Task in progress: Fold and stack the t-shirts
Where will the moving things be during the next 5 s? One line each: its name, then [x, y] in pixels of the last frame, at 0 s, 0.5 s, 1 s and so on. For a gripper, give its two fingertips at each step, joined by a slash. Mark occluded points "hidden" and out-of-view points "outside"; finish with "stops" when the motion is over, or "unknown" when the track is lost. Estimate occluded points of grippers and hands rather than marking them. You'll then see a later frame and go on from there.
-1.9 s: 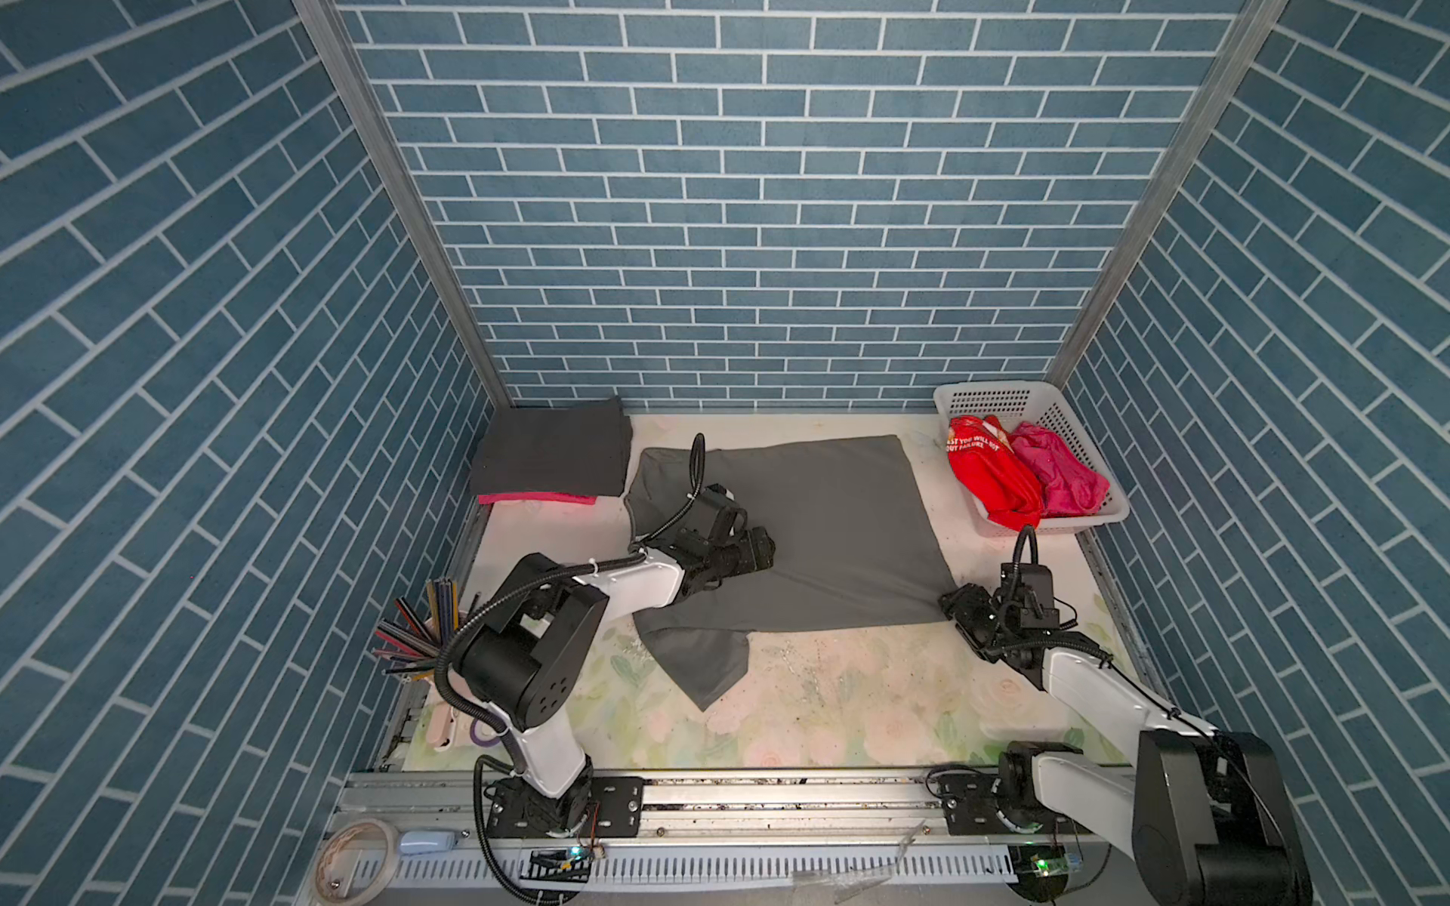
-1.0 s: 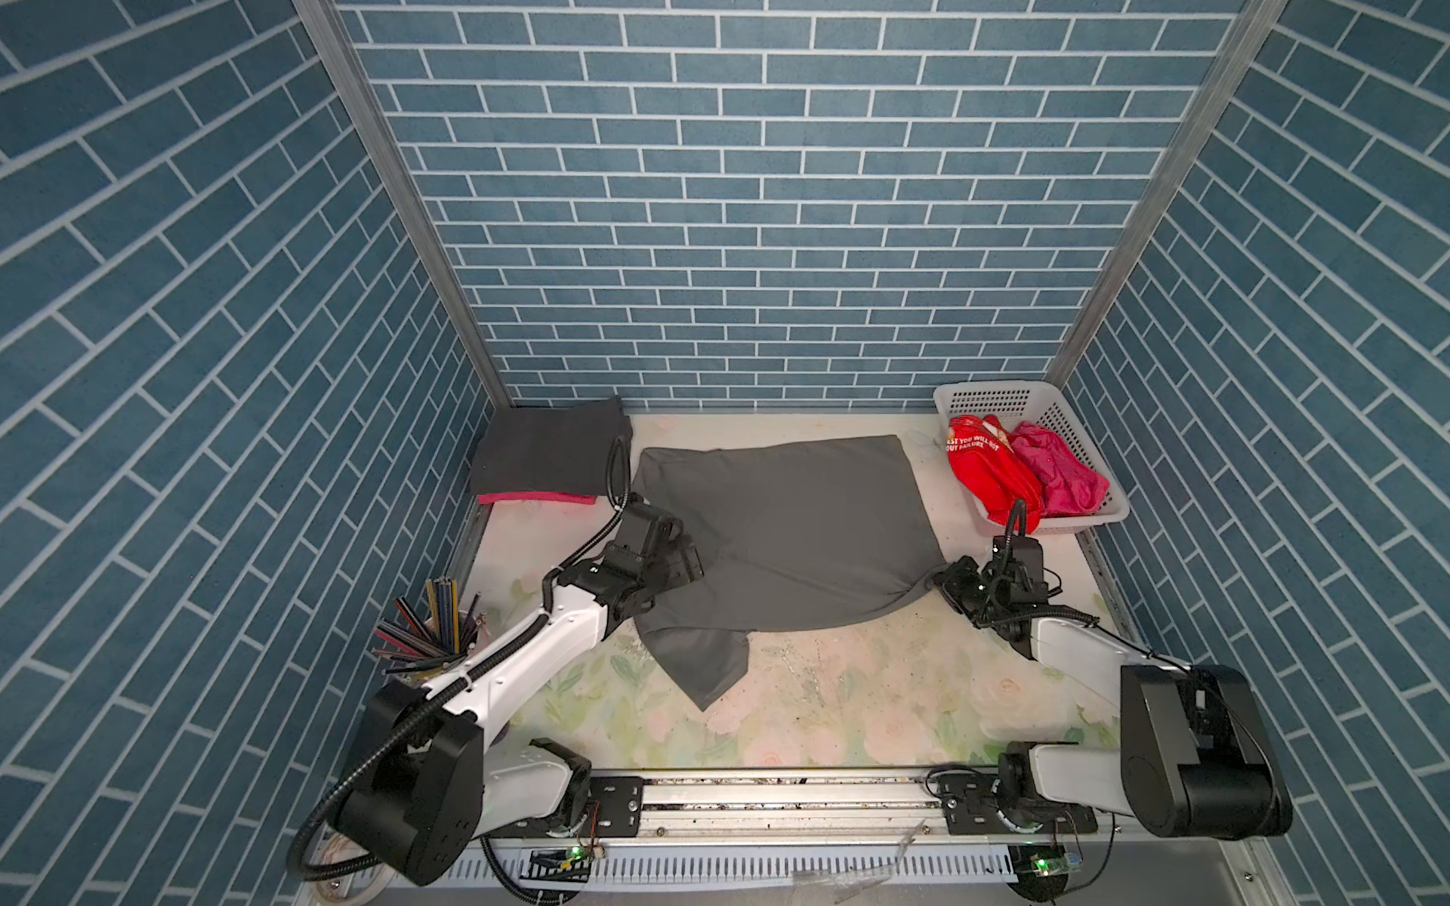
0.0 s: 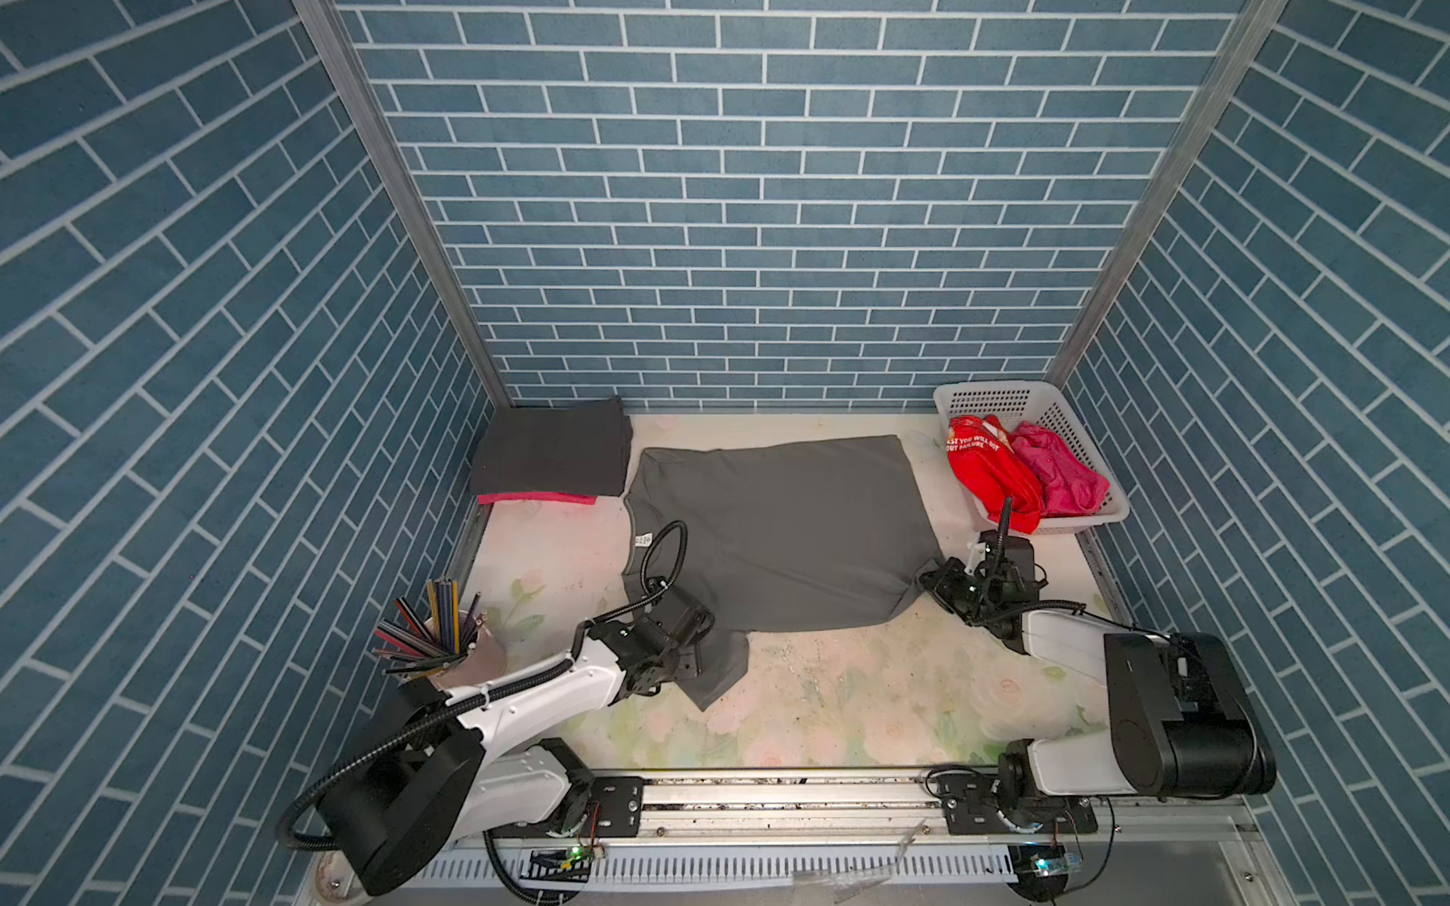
grey t-shirt: [775, 544] [779, 536] [783, 529] [780, 484] [775, 430] [786, 484] [783, 558] [773, 568] stops
robot's left gripper: [660, 662]/[695, 656] [678, 652]/[679, 652] [692, 593]/[693, 593] [642, 443]/[643, 443] [535, 277]/[537, 276] [534, 263]/[536, 263] [664, 470]/[665, 470] [660, 434]/[661, 433] [657, 472]/[658, 471] [653, 462]/[654, 462] [658, 491]/[658, 490]
robot's right gripper: [921, 578]/[921, 578] [921, 578]/[921, 578] [921, 570]/[921, 570] [953, 469]/[953, 469] [1061, 332]/[1062, 332] [1057, 280]/[1057, 280] [908, 457]/[908, 457] [904, 452]/[904, 452] [902, 472]/[902, 472] [910, 462]/[910, 462] [910, 497]/[911, 497]

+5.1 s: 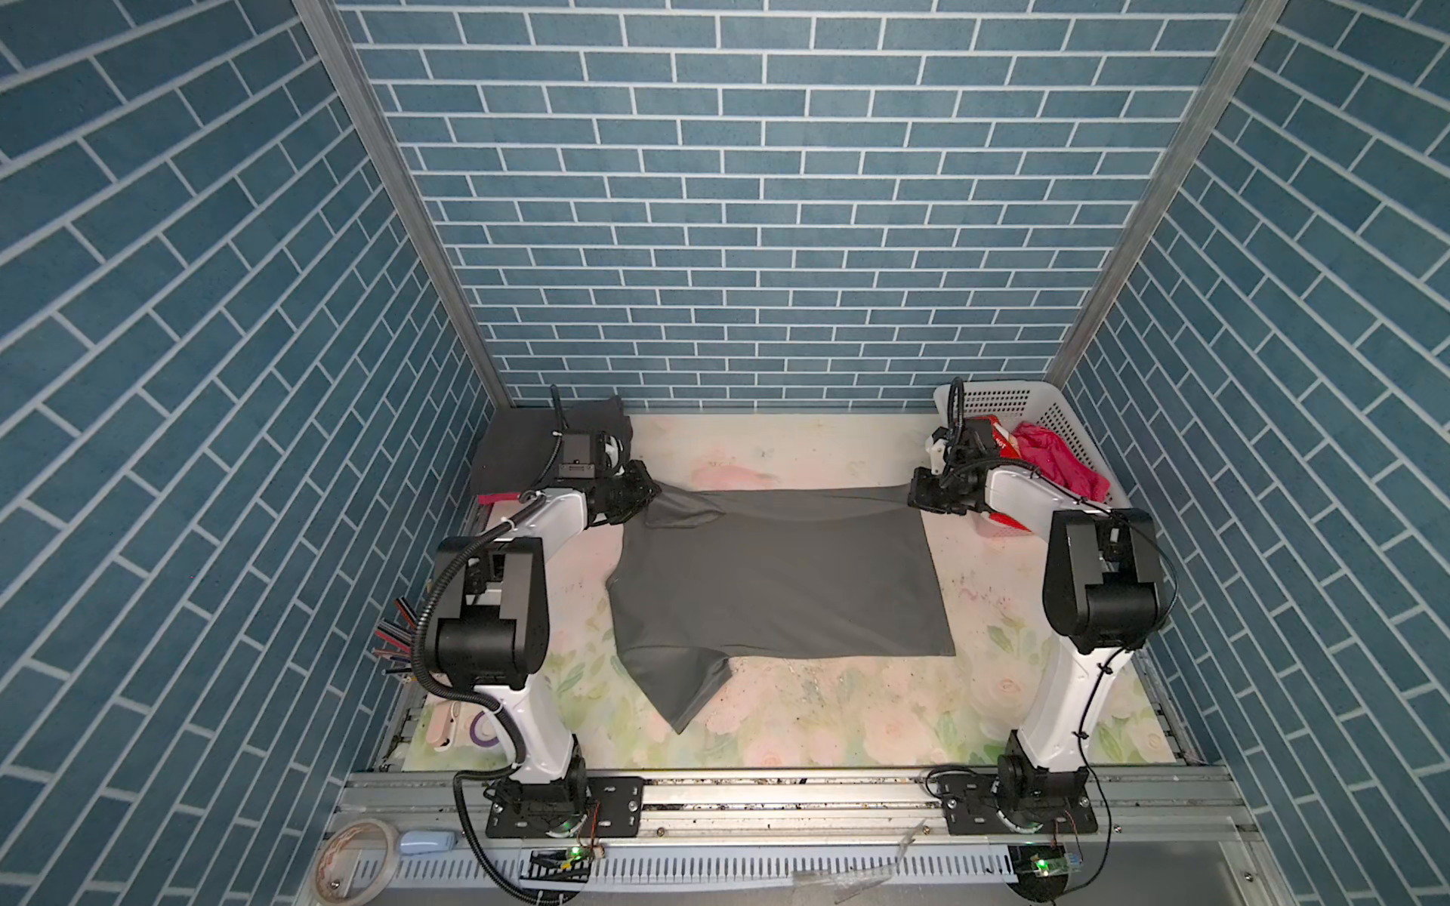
robot's left gripper: [659, 489]/[660, 488] [665, 477]/[665, 477] [638, 494]/[668, 470] [658, 502]/[676, 490] [666, 497]/[668, 496] [674, 499]/[675, 499] [678, 519]/[679, 519] [671, 539]/[672, 539] [664, 537]/[665, 536] stops
robot's right gripper: [911, 496]/[911, 496] [903, 477]/[903, 477] [889, 482]/[889, 482] [883, 481]/[883, 481] [882, 482]/[883, 482] [883, 492]/[883, 492] [890, 486]/[890, 486] [898, 519]/[900, 520] [909, 514]/[914, 515] [911, 517]/[927, 522] [912, 514]/[930, 520]

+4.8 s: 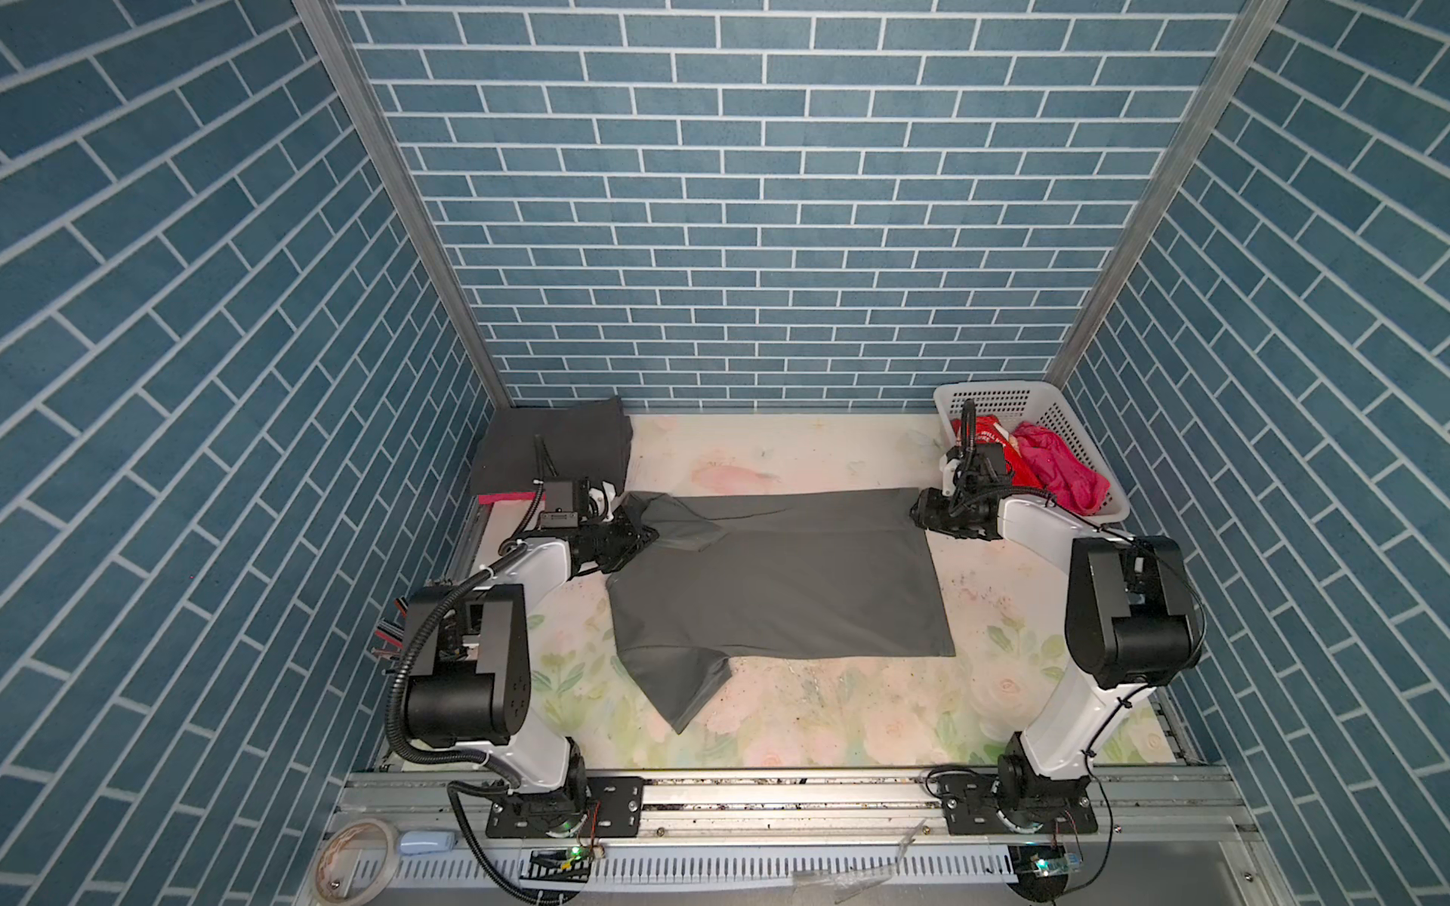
robot's left gripper: [658, 534]/[658, 533] [655, 534]/[655, 533] [653, 534]/[654, 533] [654, 539]/[654, 539] [647, 553]/[674, 524] [633, 521]/[662, 496] [656, 519]/[662, 515] [660, 531]/[661, 531] [634, 532]/[651, 518] [630, 507]/[653, 486] [633, 509]/[651, 493]
robot's right gripper: [912, 511]/[933, 518] [916, 519]/[920, 520] [919, 526]/[919, 526] [920, 529]/[926, 531] [900, 513]/[937, 523] [783, 521]/[823, 520] [778, 526]/[817, 526] [791, 526]/[829, 528] [729, 553]/[760, 549] [686, 566]/[712, 563] [692, 569]/[697, 568]

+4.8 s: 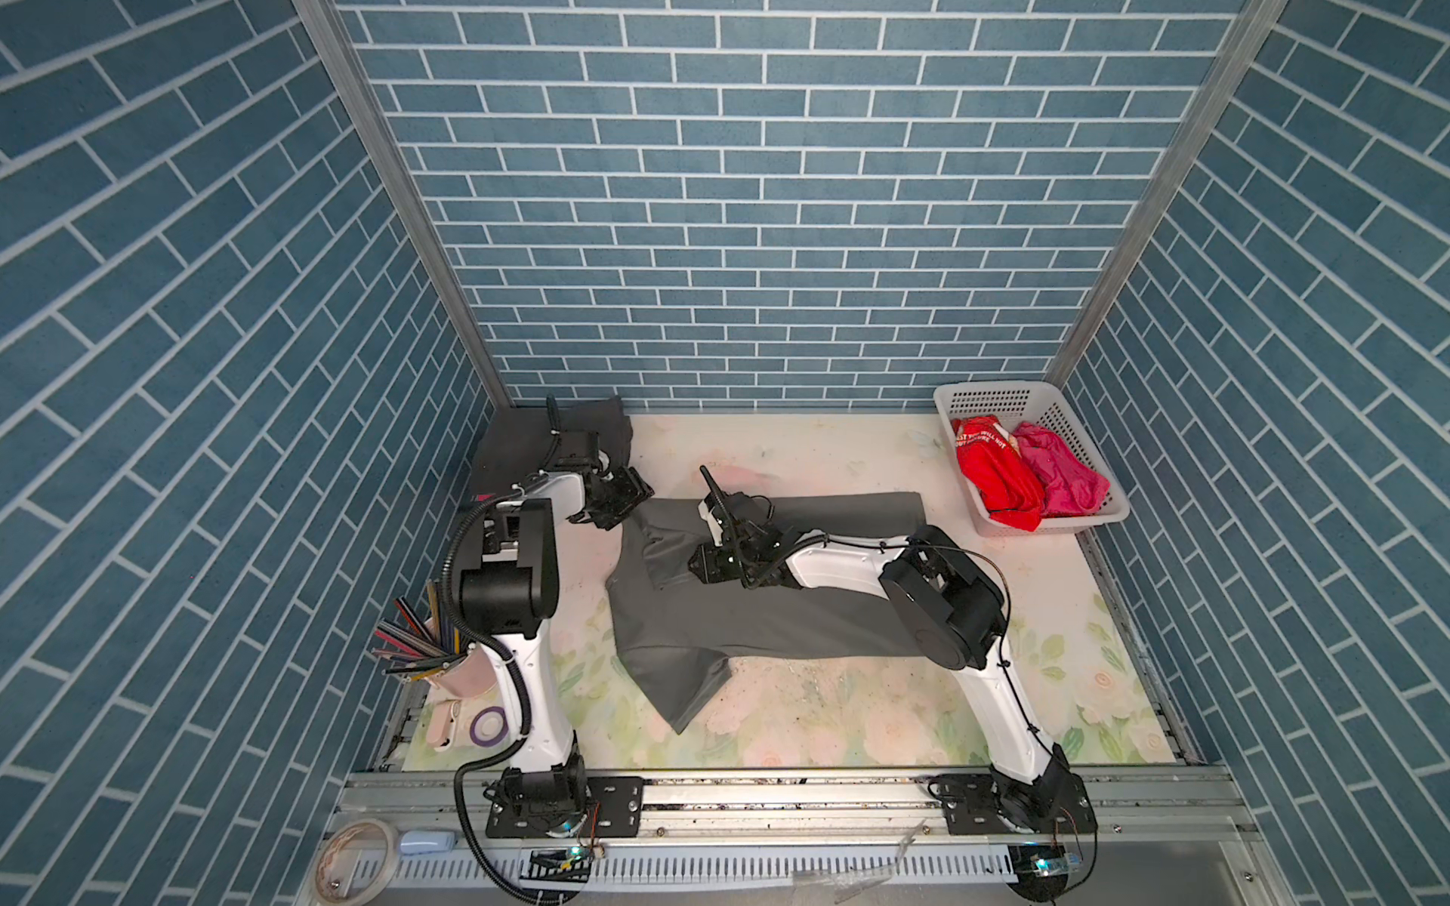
robot's left gripper: [632, 511]/[654, 491] [633, 506]/[642, 498] [629, 506]/[635, 501] [617, 504]/[641, 484] [674, 487]/[703, 463] [638, 526]/[664, 498] [627, 523]/[654, 496] [670, 528]/[700, 504] [687, 581]/[716, 554] [655, 509]/[681, 481] [648, 513]/[671, 484]
robot's right gripper: [687, 567]/[699, 565] [700, 567]/[701, 567] [712, 569]/[716, 569] [729, 554]/[753, 551] [779, 502]/[813, 507] [803, 511]/[834, 518] [814, 515]/[845, 523] [817, 506]/[849, 514] [816, 518]/[849, 527] [790, 531]/[828, 535] [683, 585]/[711, 562]

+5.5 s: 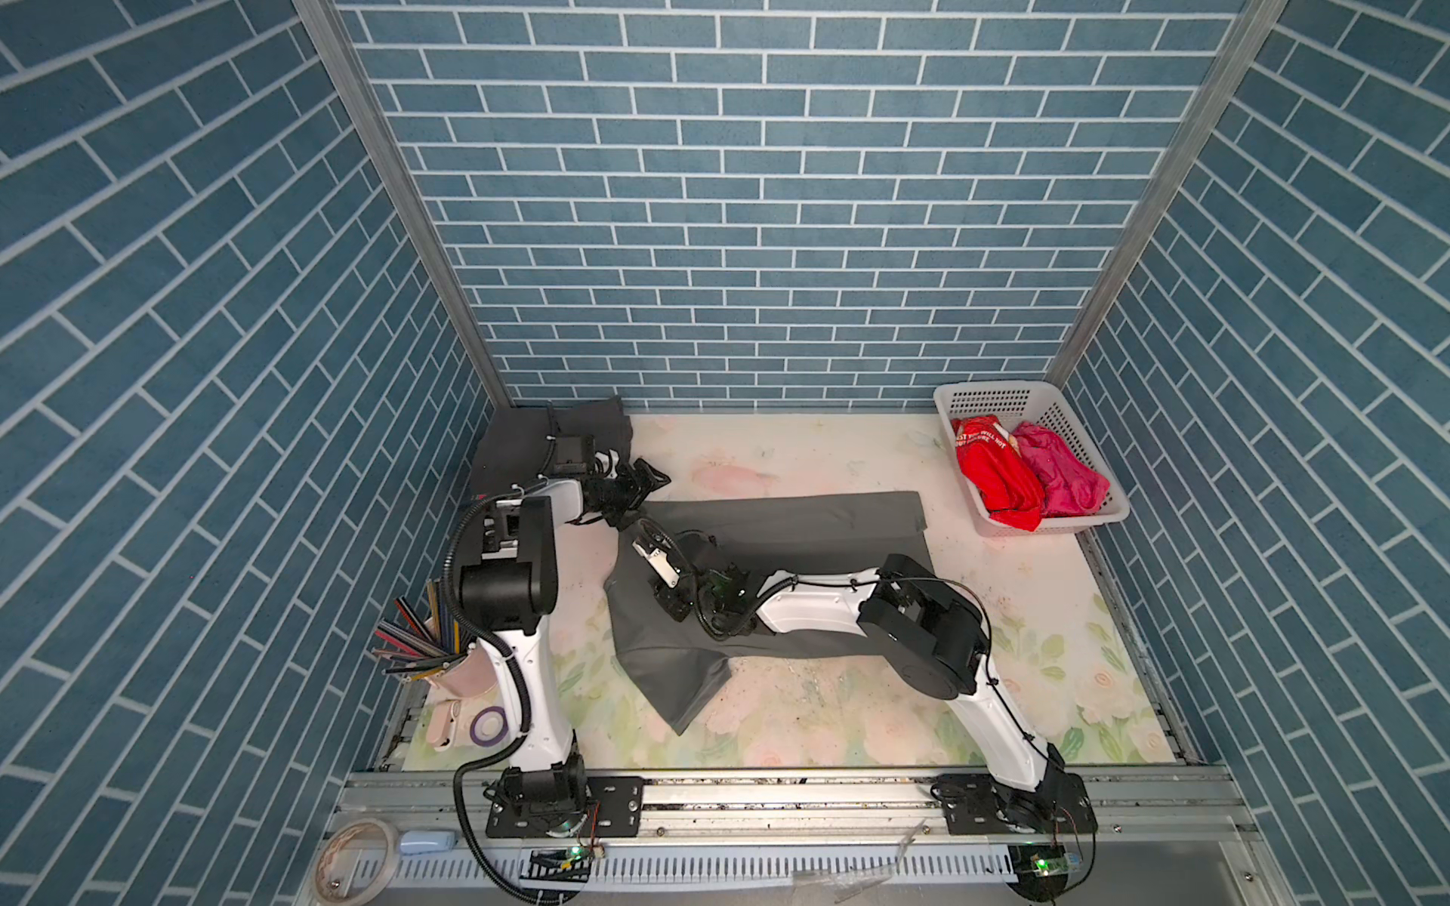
robot's left gripper: [647, 509]/[668, 480] [647, 509]/[668, 480] [646, 508]/[667, 479] [646, 508]/[666, 478] [637, 504]/[660, 476] [618, 501]/[648, 476] [659, 510]/[691, 490] [649, 503]/[680, 482] [628, 463]/[673, 451] [644, 541]/[686, 524] [660, 580]/[700, 564]
robot's right gripper: [649, 583]/[662, 569] [652, 593]/[659, 585] [671, 590]/[671, 590] [673, 592]/[673, 592] [683, 606]/[707, 581] [798, 501]/[839, 497] [829, 506]/[867, 511] [842, 499]/[880, 504] [878, 510]/[923, 519] [931, 584]/[982, 609] [923, 630]/[959, 664]

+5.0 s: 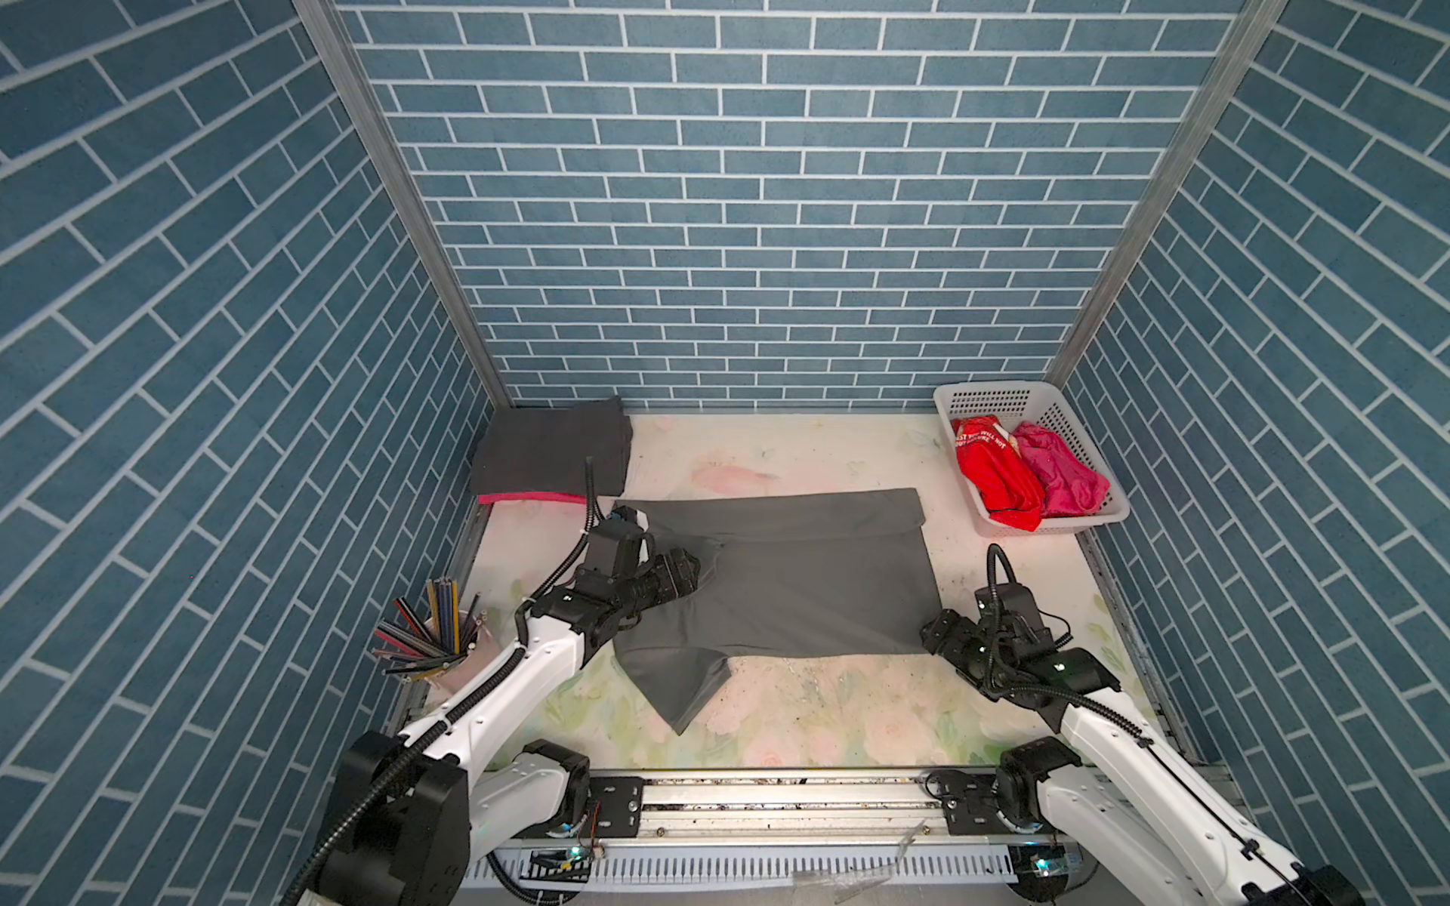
robot's left gripper: [660, 580]/[700, 564] [666, 580]/[705, 564] [653, 581]/[691, 561] [624, 652]/[666, 623] [642, 714]/[679, 698] [669, 705]/[685, 702] [697, 669]/[698, 669] [664, 646]/[665, 646] [659, 636]/[659, 636] [657, 603]/[658, 603] [651, 616]/[652, 616]
robot's right gripper: [923, 630]/[959, 664] [920, 646]/[939, 673] [934, 645]/[934, 645] [918, 593]/[918, 593] [908, 588]/[908, 588] [906, 588]/[906, 588] [909, 588]/[909, 588] [918, 619]/[919, 619] [922, 617]/[922, 617] [929, 612]/[929, 612] [935, 643]/[935, 643]

